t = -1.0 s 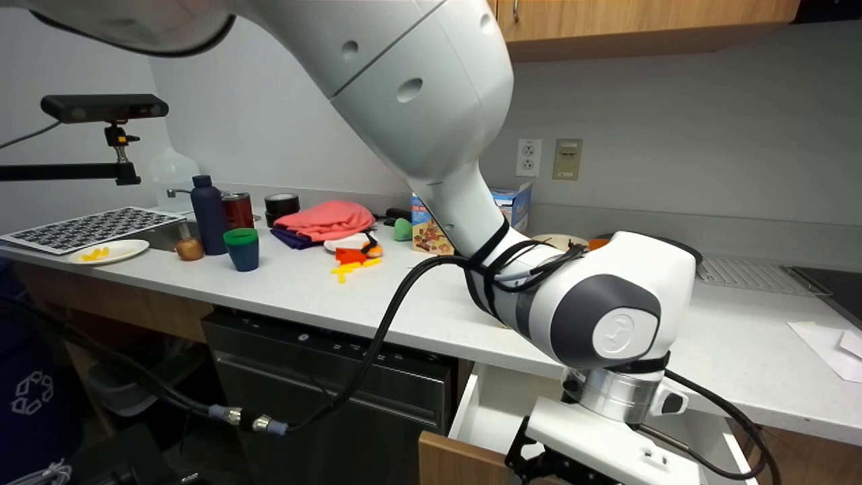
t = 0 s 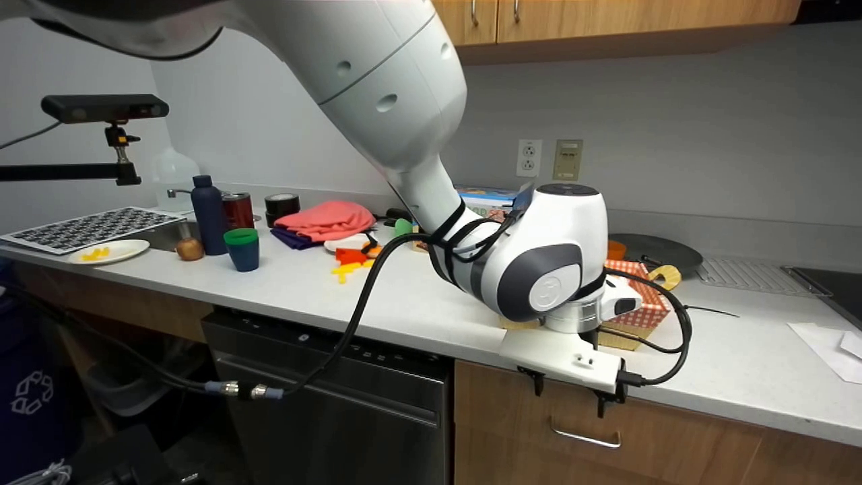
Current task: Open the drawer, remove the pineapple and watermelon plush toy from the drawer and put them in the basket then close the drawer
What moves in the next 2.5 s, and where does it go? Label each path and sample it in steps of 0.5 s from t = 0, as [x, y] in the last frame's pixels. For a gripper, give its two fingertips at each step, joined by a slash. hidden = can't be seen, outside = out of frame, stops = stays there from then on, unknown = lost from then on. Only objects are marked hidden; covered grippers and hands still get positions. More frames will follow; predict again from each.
gripper: [599, 412]/[542, 393] [617, 381]/[552, 365] [582, 297]/[516, 291] [565, 275]/[500, 270] stops

